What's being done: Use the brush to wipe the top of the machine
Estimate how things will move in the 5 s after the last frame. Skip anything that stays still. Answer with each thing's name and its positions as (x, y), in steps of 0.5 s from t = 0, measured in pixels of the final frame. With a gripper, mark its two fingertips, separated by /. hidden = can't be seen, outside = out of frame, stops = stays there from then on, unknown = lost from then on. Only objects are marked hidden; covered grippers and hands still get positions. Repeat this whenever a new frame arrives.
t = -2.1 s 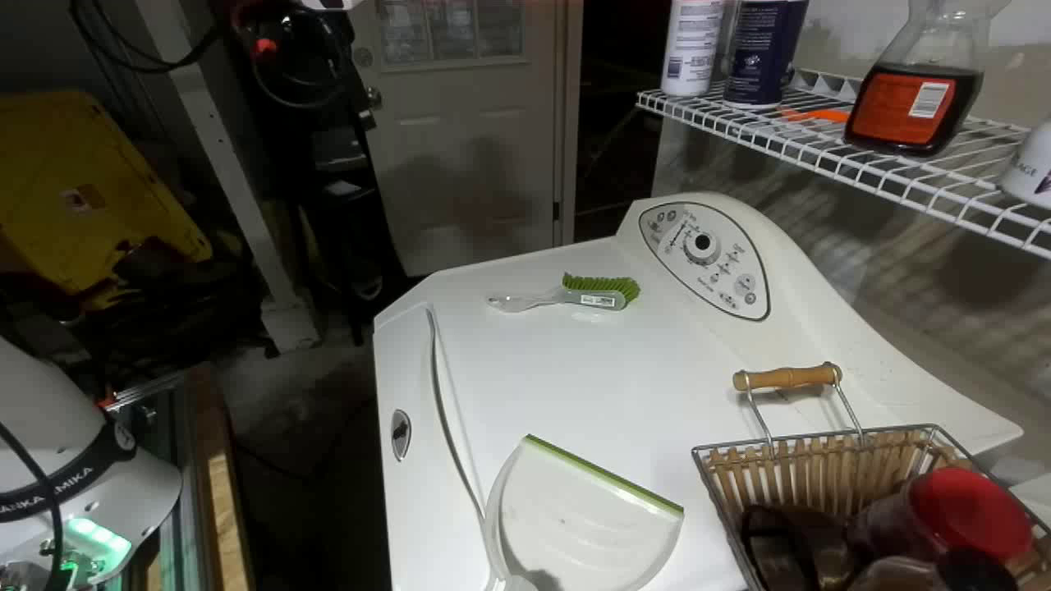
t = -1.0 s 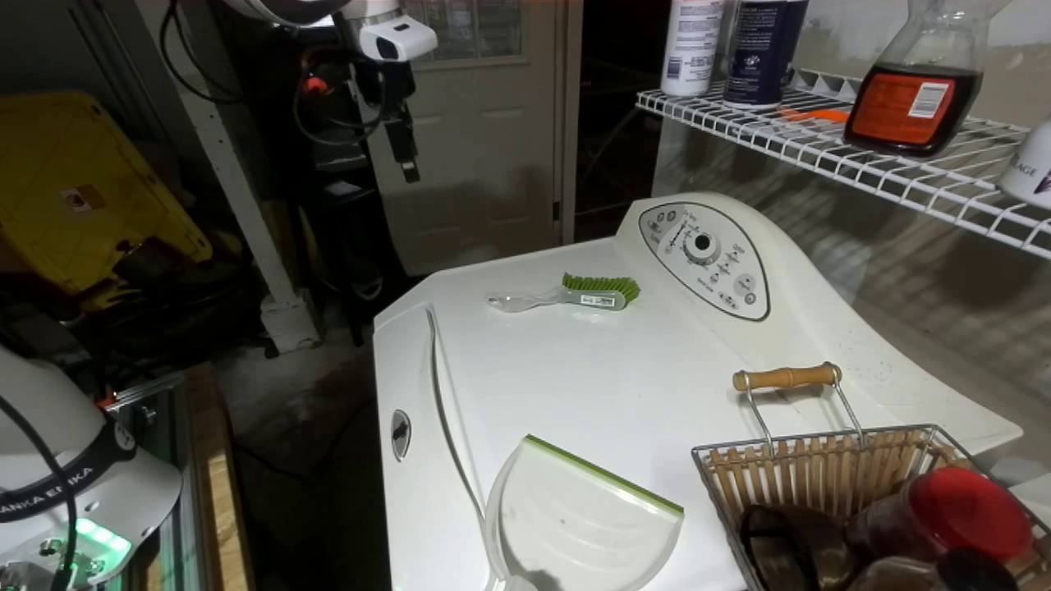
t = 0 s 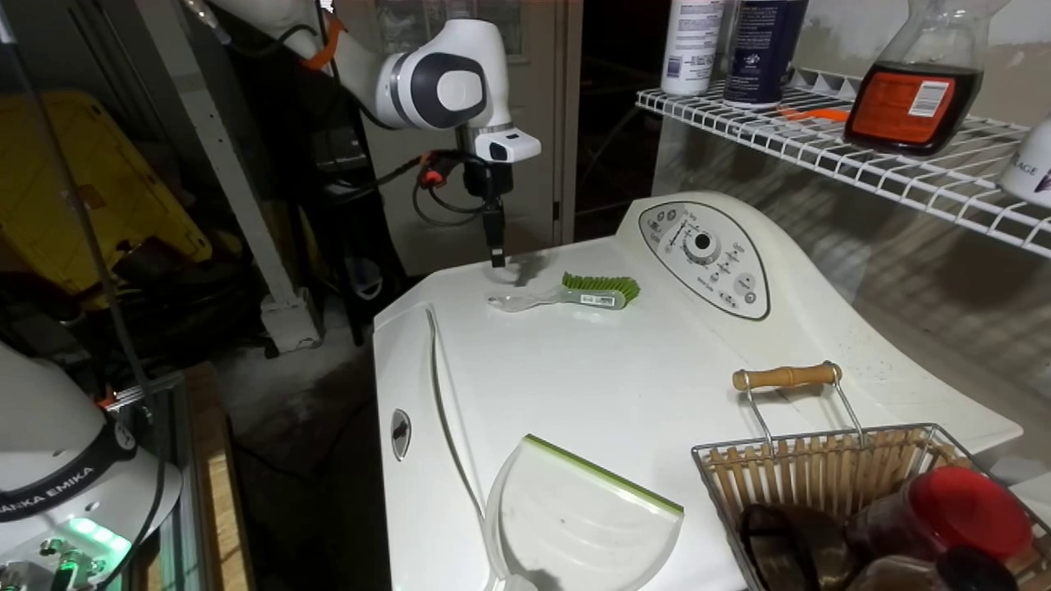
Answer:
brush with green bristles: (571, 295) (571, 295) (571, 295) (569, 291) (560, 279) (546, 266) (507, 249) (468, 233) (456, 233) (463, 256) (467, 274)
gripper: (501, 267)/(500, 248) (529, 271)/(524, 246) (546, 306)/(534, 279) (546, 312)/(540, 298) (546, 307)/(544, 304) (516, 271)/(515, 270) (430, 232)/(430, 233) (429, 233)/(428, 234) (436, 235)/(435, 238) (453, 263)/(451, 266) (453, 272)/(450, 275)

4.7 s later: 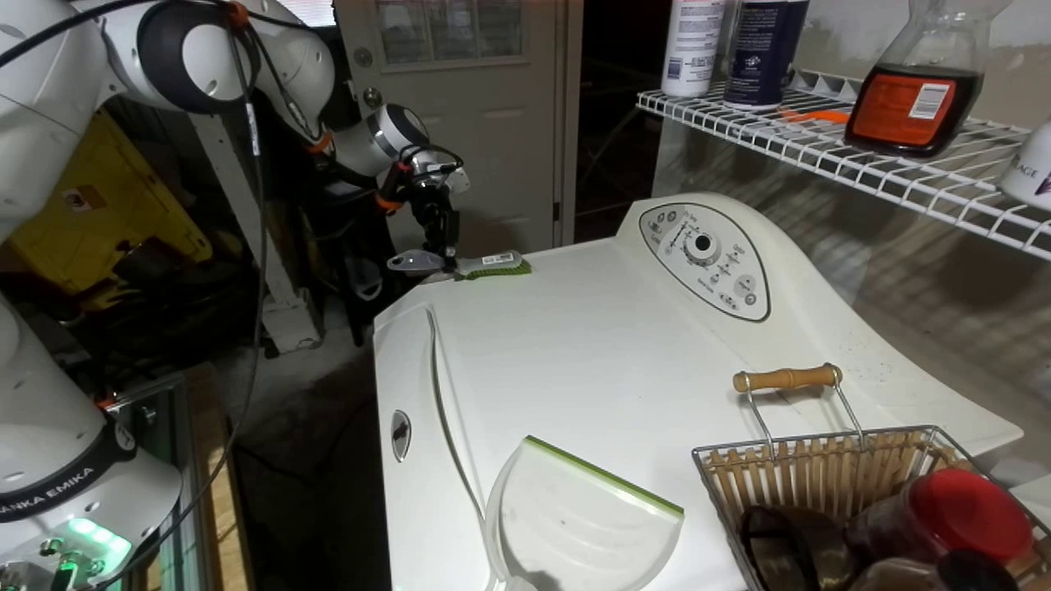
brush with green bristles: (465, 264) (468, 278) (470, 314) (481, 349) (486, 339) (494, 259) (511, 242) (530, 243) (549, 244) (549, 264) (556, 279)
gripper: (454, 267)/(452, 270) (452, 279)/(450, 283) (451, 314)/(448, 318) (457, 348)/(454, 352) (463, 336)/(460, 341) (466, 252)/(464, 256) (516, 237)/(514, 240) (529, 249)/(527, 251) (536, 250)/(535, 250) (534, 272)/(532, 272) (527, 282)/(525, 283)

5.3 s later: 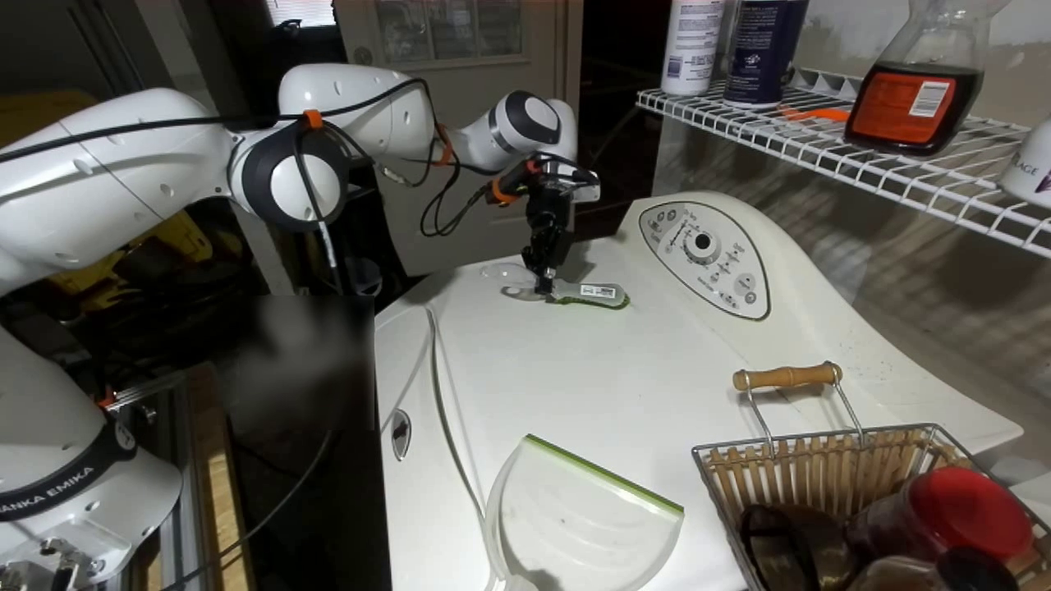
brush with green bristles: (562, 287) (566, 301) (557, 314) (538, 332) (534, 331) (546, 310) (576, 312) (599, 335) (587, 358) (567, 372) (556, 392)
gripper: (545, 291)/(542, 292) (551, 305)/(548, 306) (540, 318)/(537, 320) (507, 333)/(504, 336) (499, 335)/(496, 338) (518, 308)/(515, 312) (549, 312)/(547, 316) (585, 340)/(581, 343) (568, 359)/(564, 361) (538, 368)/(534, 370) (523, 383)/(519, 386)

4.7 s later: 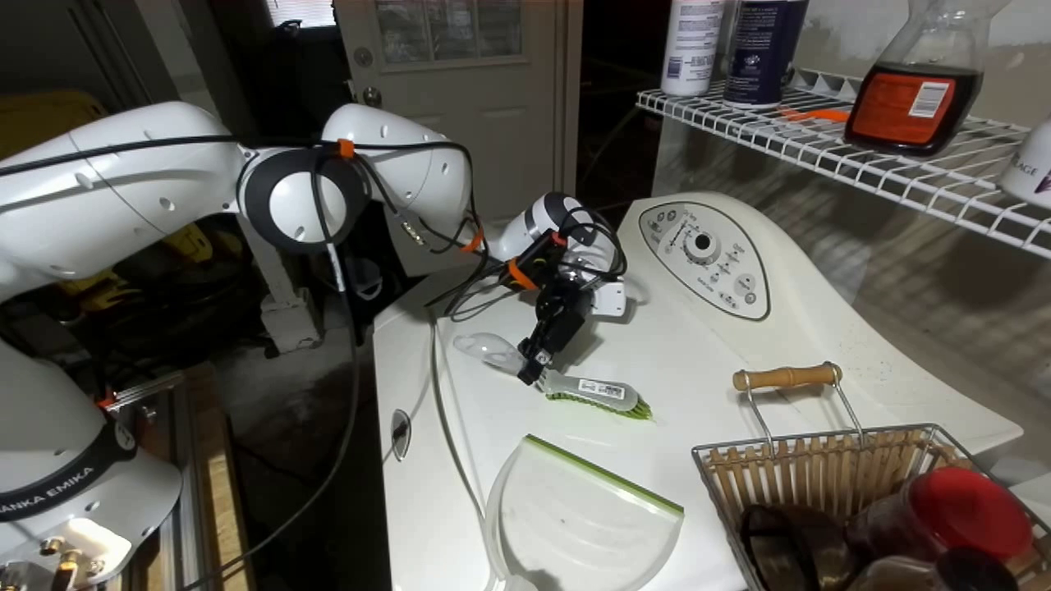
brush with green bristles: (562, 379) (552, 403) (537, 419) (535, 409) (541, 368) (536, 335) (524, 313) (505, 320) (491, 341) (488, 373) (489, 411)
gripper: (531, 375)/(527, 378) (515, 390)/(511, 393) (496, 399)/(492, 402) (492, 397)/(488, 400) (513, 363)/(511, 366) (521, 340)/(518, 342) (500, 323)/(498, 326) (484, 301)/(481, 305) (471, 349)/(468, 352) (464, 373)/(461, 376) (456, 404)/(453, 408)

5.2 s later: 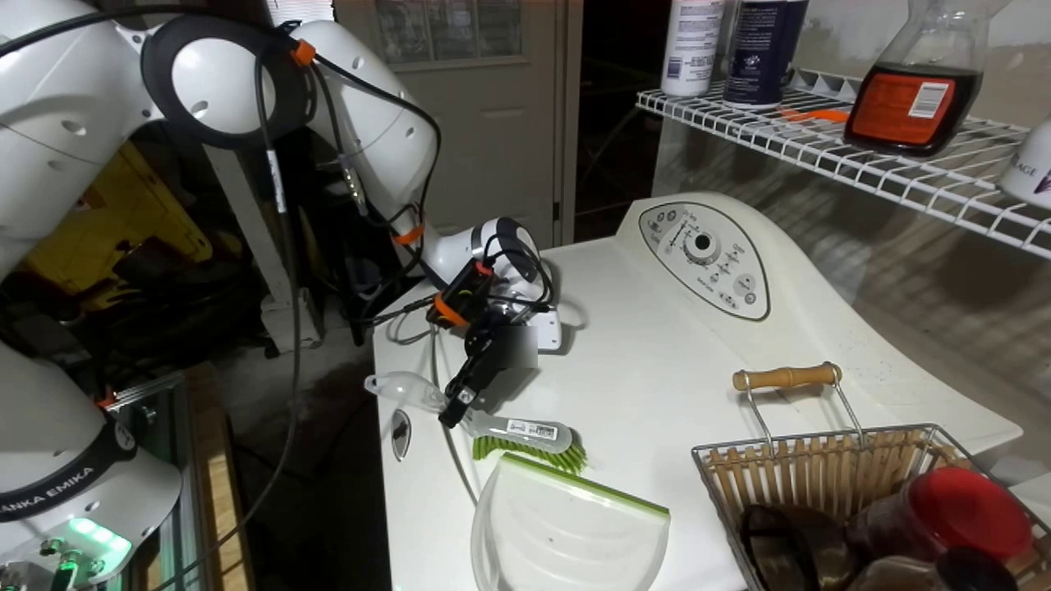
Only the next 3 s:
brush with green bristles: (489, 427) (502, 393) (515, 359) (527, 337) stops
gripper: (455, 417)/(451, 420) (464, 402)/(460, 405) (485, 355)/(482, 358) (502, 336)/(499, 340) (504, 332)/(498, 340) (518, 298)/(497, 324) (527, 263)/(498, 287)

